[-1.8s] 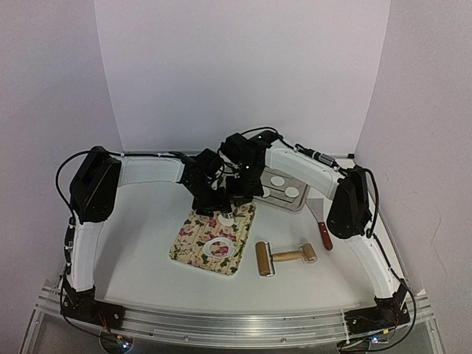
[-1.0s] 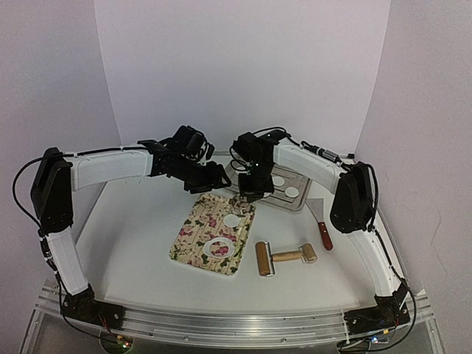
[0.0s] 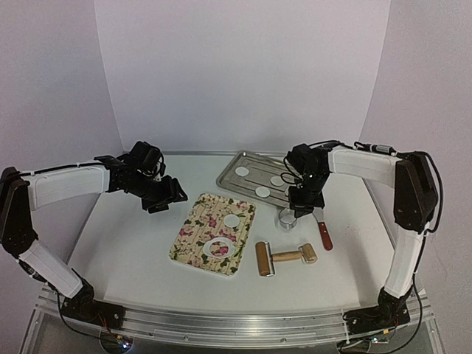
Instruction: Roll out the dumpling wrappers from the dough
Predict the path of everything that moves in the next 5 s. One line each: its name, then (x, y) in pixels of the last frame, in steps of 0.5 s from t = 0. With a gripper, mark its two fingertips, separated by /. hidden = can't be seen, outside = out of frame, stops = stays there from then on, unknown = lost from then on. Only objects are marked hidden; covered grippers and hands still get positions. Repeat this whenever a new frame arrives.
metal spatula with red-brown handle: (320, 221) (320, 221) (320, 221) (320, 221) (321, 221) (330, 210) (302, 206) (253, 211) (243, 221) (234, 221) (229, 195)
left gripper: (187, 199)/(168, 209) (187, 199)/(168, 209) (187, 199)/(168, 209) (186, 200)/(167, 210) (184, 201)/(165, 212) (189, 188)/(171, 200) (224, 180)/(208, 194) (236, 182)/(221, 196) (232, 192)/(221, 203) (224, 191)/(221, 195) (211, 174)/(211, 177)
right gripper: (294, 217)/(297, 217) (303, 221)/(312, 222) (312, 224)/(328, 227) (320, 234)/(339, 236) (322, 242)/(333, 242) (328, 232)/(339, 232) (306, 227)/(315, 225) (268, 242)/(278, 238) (253, 247)/(262, 243) (243, 248)/(252, 244) (234, 222)/(239, 196)

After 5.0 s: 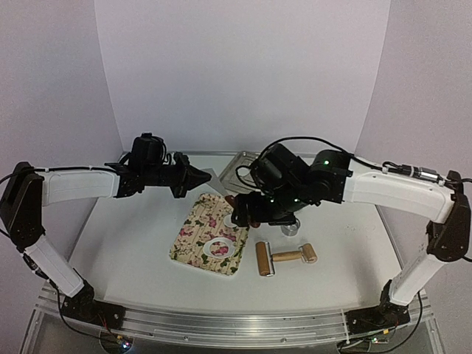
round white dough wrapper: (232, 221) (232, 221) (232, 221) (232, 221) (232, 221) (232, 221) (232, 221) (232, 221) (231, 220) (228, 219) (223, 217)
metal spatula with red-brown handle: (229, 196) (227, 176) (224, 166) (224, 170) (231, 178) (257, 204) (268, 220) (263, 221) (260, 222) (257, 224) (251, 224)
left gripper: (212, 176)/(211, 178) (206, 157)/(206, 159) (201, 149)/(201, 152) (198, 154)/(197, 159) (196, 161)/(190, 175) (189, 195)/(177, 205) (188, 217)/(174, 222) (191, 220)/(180, 223) (191, 221)/(184, 223) stops
right gripper: (234, 223)/(240, 198) (239, 203)/(235, 178) (245, 192)/(232, 168) (249, 192)/(235, 171) (250, 190)/(246, 180) (270, 209)/(269, 204) (281, 222)/(279, 216) (278, 222)/(276, 216) (278, 225)/(276, 218) (276, 229)/(275, 223) (271, 231)/(270, 225)

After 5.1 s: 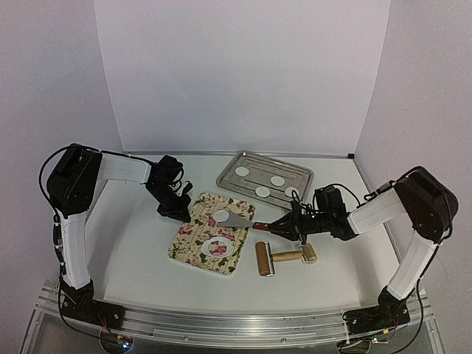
round white dough wrapper: (221, 216) (215, 212) (213, 202) (212, 191) (225, 178) (240, 168) (243, 166) (240, 173) stops
metal spatula with red-brown handle: (249, 223) (239, 221) (237, 210) (235, 200) (247, 187) (261, 177) (264, 173) (264, 176) (283, 180) (324, 183) (353, 189)
left gripper: (190, 221)/(187, 222) (190, 221)/(187, 222) (191, 220)/(188, 222) (192, 220)/(188, 222) (191, 214)/(181, 216) (187, 207)/(172, 210) (183, 207)/(166, 211) (181, 207)/(164, 212) (177, 205)/(160, 210) (170, 200)/(153, 207) (164, 196)/(146, 205)
right gripper: (270, 231)/(269, 225) (260, 228)/(260, 221) (259, 219)/(259, 212) (258, 210)/(258, 203) (268, 197)/(268, 191) (280, 185)/(280, 179) (281, 179)/(281, 174) (279, 180)/(279, 175) (297, 184)/(297, 178) (335, 187)/(335, 181) (362, 195)/(362, 189)

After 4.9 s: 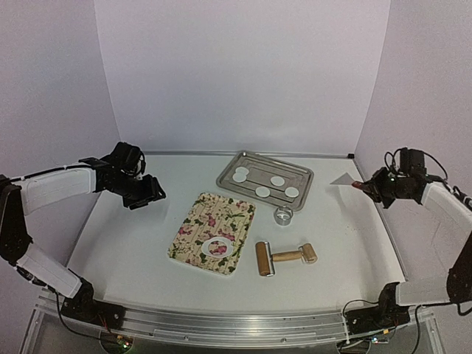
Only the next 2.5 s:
metal spatula with red-brown handle: (354, 184) (348, 209) (341, 223) (342, 231) stops
left gripper: (165, 196)/(147, 205) (158, 195)/(140, 205) (153, 200)/(135, 209) (150, 203)/(133, 212) (145, 204)/(127, 214) (131, 179)/(120, 189)
right gripper: (363, 190)/(363, 184) (358, 215)/(358, 209) (355, 239)/(353, 225) (371, 256)/(361, 235) (392, 224)/(377, 206) (358, 196)/(353, 184)

